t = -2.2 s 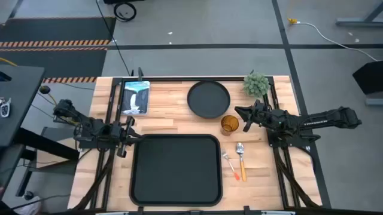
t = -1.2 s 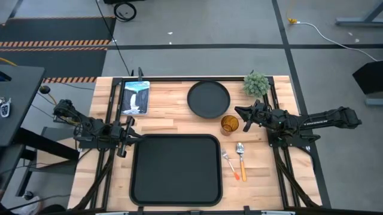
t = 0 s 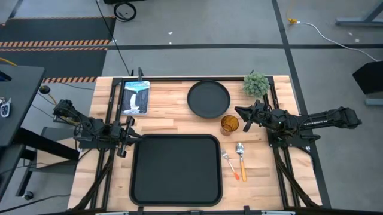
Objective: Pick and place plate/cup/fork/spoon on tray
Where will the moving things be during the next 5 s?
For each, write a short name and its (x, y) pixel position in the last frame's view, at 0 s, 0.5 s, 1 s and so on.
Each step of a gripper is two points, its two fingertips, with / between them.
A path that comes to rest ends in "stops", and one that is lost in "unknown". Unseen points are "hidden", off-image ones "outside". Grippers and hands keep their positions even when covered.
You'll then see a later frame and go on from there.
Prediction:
right gripper: (235, 107)/(235, 109) (239, 101)/(239, 103) (247, 91)/(246, 93) (230, 102)/(230, 104) (230, 106)/(229, 109) (232, 108)/(230, 113) (231, 113)/(228, 119) (230, 116)/(228, 122) (230, 117)/(228, 121) (230, 116)/(228, 119) (230, 113)/(228, 115)

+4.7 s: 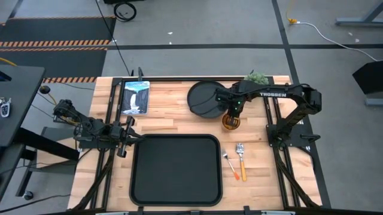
amber cup: (230, 122) (229, 119) (220, 131) (212, 144) stops
right gripper: (230, 115)/(229, 118) (230, 111)/(228, 113) (220, 124)/(218, 126) (211, 136)/(209, 138) (209, 137)/(205, 141) (208, 131)/(202, 137) (205, 112)/(199, 116) (215, 106)/(209, 109) (224, 109)/(216, 107) (227, 112)/(220, 108) (224, 111)/(222, 109)

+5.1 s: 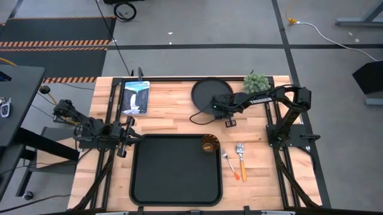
round black plate: (212, 96) (210, 96) (191, 101) (183, 136) (182, 158) (187, 170) (193, 177) (197, 178) stops
right gripper: (224, 110)/(222, 109) (219, 109)/(217, 108) (205, 118)/(203, 117) (198, 154)/(196, 155) (198, 176)/(196, 176) (202, 188)/(200, 187) (208, 195)/(206, 193) (213, 196)/(210, 193) (220, 195)/(211, 191) (227, 184)/(217, 183) (234, 164)/(225, 165)

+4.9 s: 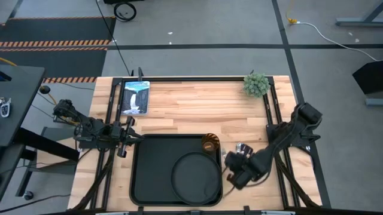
fork with orange handle: (230, 165) (230, 165) (230, 165) (230, 165) (230, 165) (231, 165) (233, 162) (228, 150) (214, 143) (197, 151) (180, 164)
left gripper: (145, 137)/(145, 139) (145, 136)/(145, 138) (146, 135)/(146, 137) (146, 133)/(146, 135) (147, 133)/(147, 135) (147, 133)/(147, 135) (147, 133)/(147, 135) (147, 130)/(147, 131) (148, 134)/(148, 136) (151, 136)/(151, 138) (153, 135)/(153, 137)
right gripper: (234, 165)/(226, 165) (234, 161)/(224, 164) (234, 164)/(224, 169) (237, 167)/(225, 173) (236, 168)/(227, 172) (235, 168)/(230, 170) (235, 164)/(233, 166) (228, 148)/(226, 149) (215, 140)/(214, 142) (197, 148)/(196, 150) (180, 161)/(178, 162)

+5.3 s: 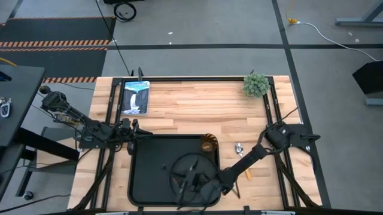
fork with orange handle: (171, 176) (166, 177) (161, 178) (157, 178) (157, 177) (160, 176) (163, 175) (163, 178) stops
right gripper: (171, 172)/(169, 174) (165, 173)/(164, 175) (160, 174)/(159, 176) (156, 174)/(154, 176) (155, 172)/(153, 174) (159, 172)/(157, 174) (163, 173)/(161, 174) (164, 176)/(161, 178) (166, 179)/(161, 181) (167, 177)/(160, 181) (168, 174)/(159, 179)

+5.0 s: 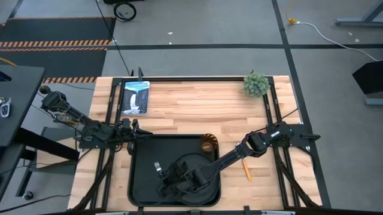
left gripper: (153, 133)/(153, 135) (153, 132)/(153, 134) (148, 136)/(148, 145) (140, 147)/(140, 167) (139, 156)/(139, 173) (146, 163)/(144, 175) (154, 168)/(151, 175) (158, 170)/(156, 174) stops
right gripper: (168, 174)/(159, 179) (186, 170)/(178, 176) (203, 169)/(197, 177) (208, 171)/(202, 179) stops

